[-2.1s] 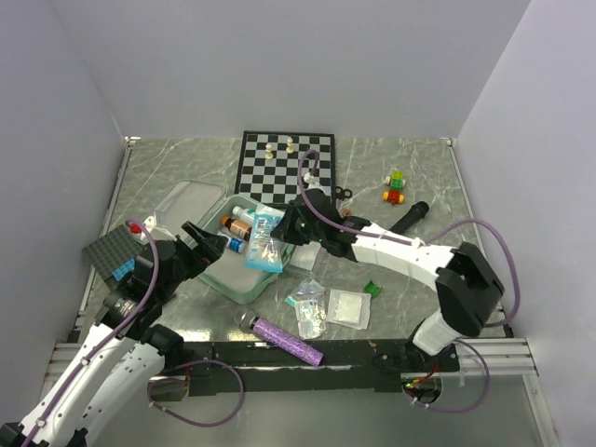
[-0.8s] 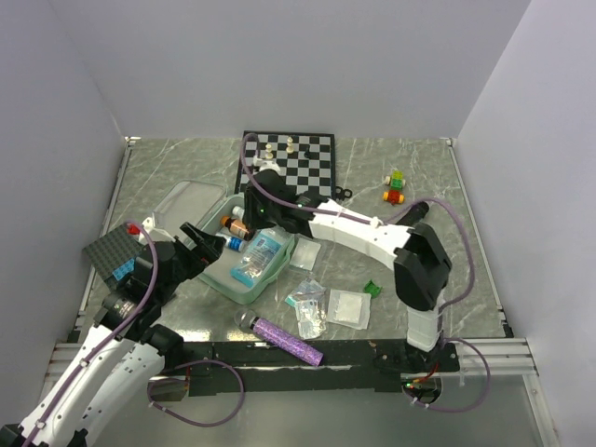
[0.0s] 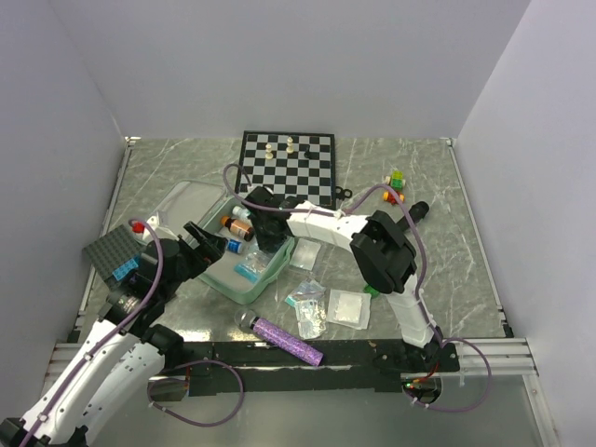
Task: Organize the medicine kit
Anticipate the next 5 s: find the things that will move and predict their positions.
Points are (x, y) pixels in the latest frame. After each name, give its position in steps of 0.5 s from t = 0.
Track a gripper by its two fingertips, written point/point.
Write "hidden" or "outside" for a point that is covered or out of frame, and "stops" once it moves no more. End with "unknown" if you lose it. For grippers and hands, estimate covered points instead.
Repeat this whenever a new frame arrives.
robot's left gripper: (202, 256)/(225, 239) (202, 256)/(225, 240) (202, 256)/(225, 239) (202, 256)/(225, 240) (201, 258)/(226, 242) (201, 259)/(225, 242) (199, 257)/(224, 241) (210, 258)/(234, 243) (211, 262)/(236, 246) stops
robot's right gripper: (263, 247)/(267, 246) (267, 239)/(275, 237) (266, 217)/(275, 215) (268, 234)/(272, 233) (263, 227)/(266, 226) (263, 226)/(267, 225) (284, 215)/(300, 211) (311, 294)/(333, 283) (306, 299)/(327, 289) (307, 290)/(327, 284) (310, 288)/(314, 287)

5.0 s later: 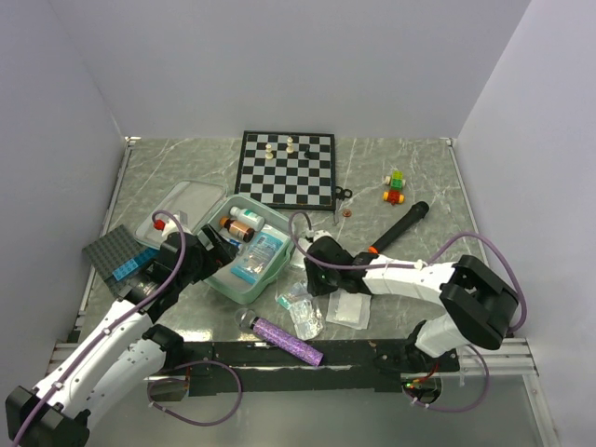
large white gauze packet: (348, 308) (348, 308) (348, 309) (344, 301) (332, 278) (277, 241) (234, 244) (216, 262) (213, 264) (217, 260) (218, 258)
robot's left gripper: (211, 263)/(236, 248) (211, 263)/(236, 248) (212, 261)/(236, 246) (211, 260)/(235, 245) (209, 261)/(233, 246) (194, 255)/(218, 238) (181, 253)/(203, 235) (174, 260)/(197, 241) (170, 262)/(193, 242) (177, 256)/(198, 238) (178, 255)/(200, 236)
robot's right gripper: (309, 289)/(314, 288) (323, 274)/(337, 271) (344, 295)/(356, 294) (349, 300)/(351, 300) (340, 276)/(340, 276) (277, 228)/(277, 228) (232, 229)/(232, 229) (209, 246)/(209, 246) (206, 257)/(211, 241) (212, 250)/(217, 242) (218, 250)/(220, 248)

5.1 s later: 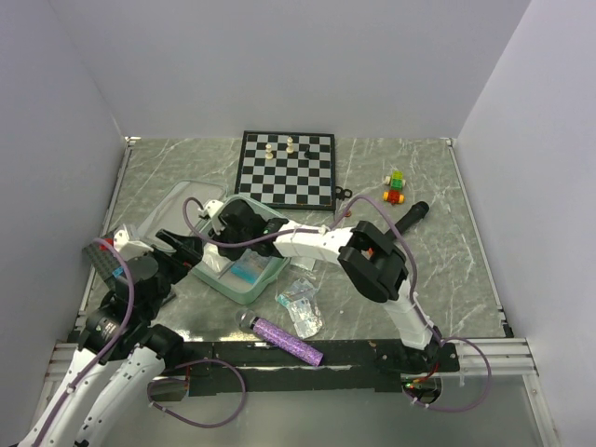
robot's left gripper: (179, 255)/(201, 236) (179, 254)/(201, 236) (178, 254)/(200, 236) (178, 254)/(200, 236) (178, 254)/(200, 236) (178, 254)/(200, 236) (178, 254)/(200, 235) (185, 250)/(207, 234) (208, 249)/(230, 235) stops
robot's right gripper: (219, 254)/(220, 253) (216, 259)/(216, 259) (217, 262)/(223, 256) (222, 252)/(224, 250) (231, 263)/(233, 262) (224, 265)/(226, 263) (215, 262)/(231, 250) (264, 235)/(286, 224) (308, 298)/(328, 288) (302, 288)/(320, 282) (309, 284)/(309, 284)

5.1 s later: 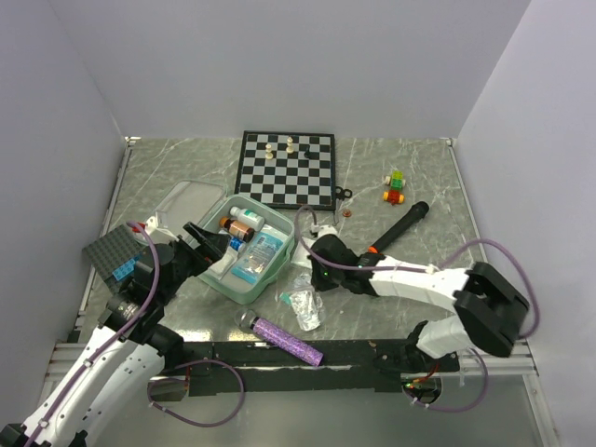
silver foil blister pack: (305, 309) (313, 306) (321, 304) (319, 301) (317, 298) (278, 263) (251, 250) (244, 258) (240, 270) stops
small clear bag with teal strip: (301, 291) (306, 287) (312, 282) stops
robot's left gripper: (207, 250)/(228, 236) (208, 250)/(229, 236) (209, 251)/(230, 237) (211, 253)/(232, 239) (211, 254)/(233, 239) (208, 255)/(230, 240) (199, 252)/(221, 237) (191, 251)/(213, 236) stops
robot's right gripper: (313, 281)/(313, 281) (329, 266)/(329, 266) (324, 284)/(343, 279) (327, 304)/(331, 302) (327, 297)/(327, 297) (279, 248)/(279, 248) (256, 243)/(256, 243) (246, 259)/(246, 259) (249, 275)/(249, 275) (246, 280)/(252, 268) (258, 256)/(269, 245)

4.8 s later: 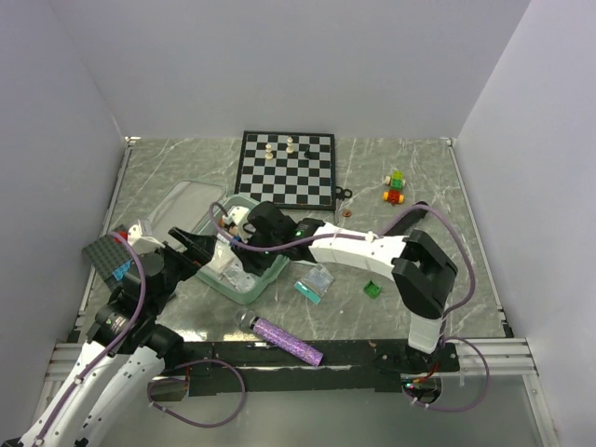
small clear bag with teal strip: (315, 284) (315, 284) (315, 284) hidden (297, 277) (280, 272) (277, 275) (275, 275) (276, 271) (271, 250) (260, 256)
robot's left gripper: (192, 252)/(214, 236) (192, 252)/(215, 236) (195, 254)/(217, 239) (196, 254)/(219, 238) (230, 249)/(250, 240) (254, 243)/(263, 252) (260, 252)/(261, 269) (277, 267)/(275, 284) (275, 267)/(275, 270) (262, 252)/(265, 253) (244, 266)/(248, 265)
robot's right gripper: (245, 270)/(253, 258) (290, 271)/(303, 261) (301, 287)/(320, 275) (315, 282)/(317, 281) (293, 273)/(294, 272) (277, 270)/(277, 269) (278, 272)/(277, 271) (276, 270)/(275, 269) (278, 268)/(275, 265) (281, 253)/(289, 244) (300, 258)/(318, 251)

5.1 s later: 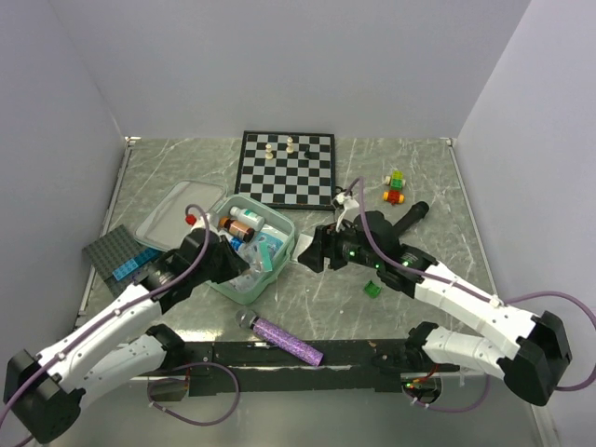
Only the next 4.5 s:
small clear bag with teal strip: (258, 258) (257, 237) (252, 225) (251, 227) (250, 231) (251, 236) (252, 241) (250, 247) (249, 253) (246, 259)
robot's left gripper: (243, 266)/(247, 265) (247, 249)/(249, 247) (247, 238)/(248, 236) (245, 241)/(247, 239) (246, 244)/(247, 242) (236, 250)/(244, 243) (195, 251)/(207, 237) (192, 253)/(205, 238) stops
robot's right gripper: (298, 258)/(316, 252) (272, 249)/(287, 246) (257, 239)/(272, 237) (254, 227)/(270, 221) (247, 231)/(256, 227) (256, 232)/(256, 232) (258, 237)/(258, 237) (249, 265)/(249, 265) (251, 270)/(251, 270) (249, 272)/(249, 272)

